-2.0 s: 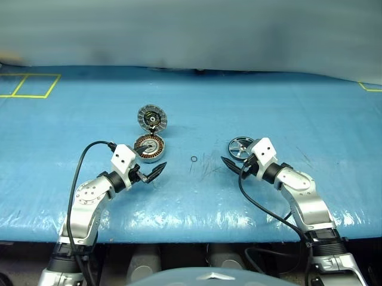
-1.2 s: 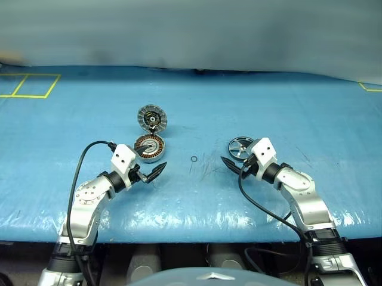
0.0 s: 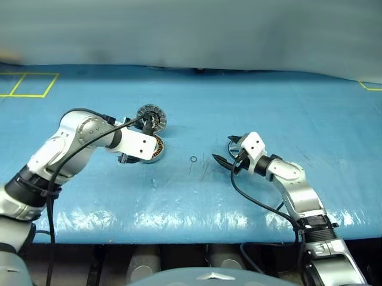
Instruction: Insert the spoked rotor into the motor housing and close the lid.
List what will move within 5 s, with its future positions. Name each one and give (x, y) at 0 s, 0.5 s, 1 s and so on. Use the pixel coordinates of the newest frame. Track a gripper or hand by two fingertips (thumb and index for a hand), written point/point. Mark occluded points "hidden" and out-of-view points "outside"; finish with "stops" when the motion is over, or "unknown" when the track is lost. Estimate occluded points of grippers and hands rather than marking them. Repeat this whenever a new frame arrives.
motor housing with copper coils: (149, 148) (149, 148) (149, 148) (149, 148) (149, 148) (149, 148) (149, 148) (149, 150) (164, 170) (172, 171) (174, 178)
round metal motor lid: (152, 119) (152, 119) (152, 119) (152, 119) (152, 119) (152, 119) (151, 119) (151, 121) (169, 141) (177, 141) (178, 146)
left gripper: (152, 137)/(149, 160) (156, 135)/(137, 157) (159, 137)/(137, 156) (159, 138)/(137, 156) (159, 138)/(136, 155) (160, 140)/(136, 156) (159, 141)/(138, 157) (159, 143)/(139, 160) (175, 163)/(153, 181) (182, 163)/(156, 188) (176, 165)/(159, 200)
right gripper: (227, 137)/(212, 154) (226, 137)/(211, 155) (228, 139)/(214, 157) (228, 139)/(214, 157) (227, 138)/(213, 157) (226, 138)/(212, 157) (225, 137)/(212, 157) (228, 138)/(214, 156) (227, 141)/(212, 158) (224, 142)/(207, 159) (219, 143)/(203, 161)

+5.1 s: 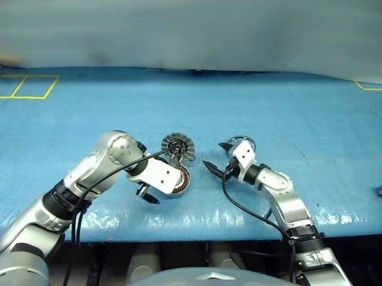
left gripper: (174, 166)/(160, 203) (156, 145)/(160, 173) (148, 159)/(162, 179) (148, 163)/(164, 181) stops
right gripper: (218, 144)/(202, 161) (210, 148)/(195, 164) (204, 148)/(189, 164) (200, 147)/(188, 164) (201, 146)/(189, 162) (202, 142)/(188, 158) (195, 140)/(187, 154) (199, 146)/(194, 156) (210, 156)/(205, 161) (203, 153)/(196, 160) (199, 145)/(188, 158)
human hand: outside outside (244, 126)/(239, 123) (201, 137)/(192, 131) (208, 140)/(199, 132) outside outside outside outside outside outside

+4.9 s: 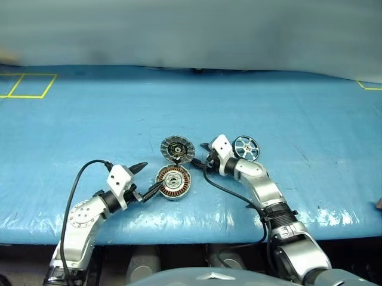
small dark ring: hidden hidden hidden hidden (208, 165) (197, 173) (183, 178) (177, 178) (171, 178) (169, 174) (169, 174)
left gripper: (148, 163)/(165, 181) (155, 167)/(173, 185) (153, 166)/(171, 184) (153, 166)/(170, 184) (152, 164)/(168, 185) (150, 168)/(166, 190) (149, 172)/(166, 194) (150, 174)/(166, 196) (150, 176)/(166, 198) stops
right gripper: (199, 145)/(189, 158) (198, 146)/(187, 159) (189, 140)/(187, 154) (191, 143)/(189, 151) (206, 158)/(203, 164) (198, 169)/(194, 176) (184, 173)/(181, 182) (178, 172)/(174, 183) (172, 172)/(168, 185) (170, 170)/(167, 178) (168, 172)/(167, 175)

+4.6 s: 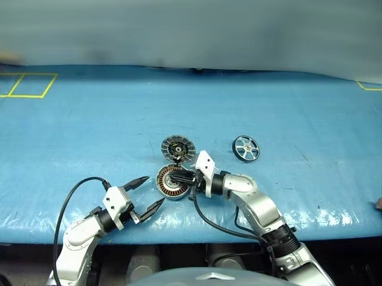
right gripper: (169, 173)/(168, 176) (168, 172)/(167, 175) (167, 171)/(165, 175) (168, 172)/(166, 176) (169, 174)/(168, 178) (169, 176)/(170, 180) (172, 177)/(172, 180) (175, 175)/(176, 179) (181, 170)/(182, 173) (184, 171)/(185, 174) (177, 174)/(178, 177)

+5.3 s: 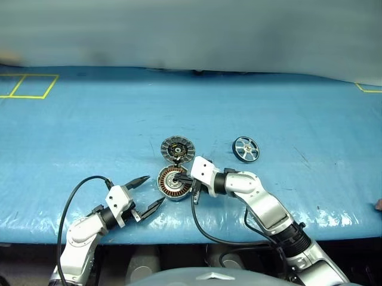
spoked rotor: (246, 150) (246, 150) (246, 150) (246, 150) (246, 150) (245, 150) (241, 153) (218, 167) (198, 177) (187, 174) (180, 175)
right gripper: (174, 175)/(175, 178) (173, 176)/(174, 180) (176, 175)/(176, 179) (220, 160)/(217, 164) (260, 149)/(251, 155) (254, 151)/(247, 155) (246, 155)/(243, 158) (224, 170)/(222, 174) (205, 179)/(203, 184) (194, 177)/(192, 181) (190, 175)/(188, 179)

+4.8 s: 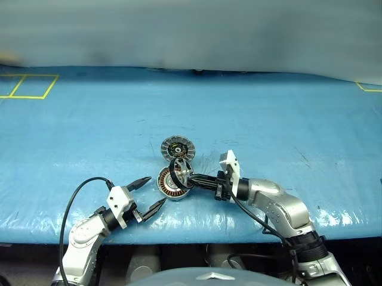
round metal motor lid: (178, 150) (178, 150) (178, 150) (177, 150) (175, 155) (173, 170) (172, 181) stops
spoked rotor: (181, 173) (179, 176) (176, 179) (174, 181) (174, 181) (174, 181) hidden hidden hidden hidden hidden
left gripper: (152, 177)/(167, 198) (150, 178)/(166, 198) (149, 178)/(165, 198) (146, 179)/(162, 199) stops
right gripper: (189, 176)/(187, 181) (191, 173)/(190, 177) (194, 171)/(192, 174) (192, 152)/(191, 154) (176, 143)/(174, 146) (171, 165)/(170, 168) (170, 176)/(168, 181) (170, 168)/(165, 184) (171, 165)/(164, 190) stops

